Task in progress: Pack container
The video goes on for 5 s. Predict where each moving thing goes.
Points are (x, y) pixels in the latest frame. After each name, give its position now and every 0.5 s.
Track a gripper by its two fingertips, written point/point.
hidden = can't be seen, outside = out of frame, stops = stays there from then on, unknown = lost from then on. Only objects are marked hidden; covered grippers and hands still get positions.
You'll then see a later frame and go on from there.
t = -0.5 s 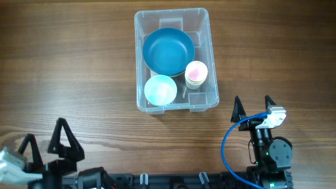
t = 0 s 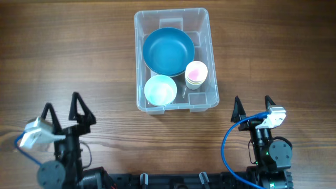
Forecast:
robot's left gripper: (49, 102)/(75, 92) (75, 94)/(99, 90) (79, 96)/(103, 93) (83, 97)/(107, 95) (84, 99)/(113, 101) stops

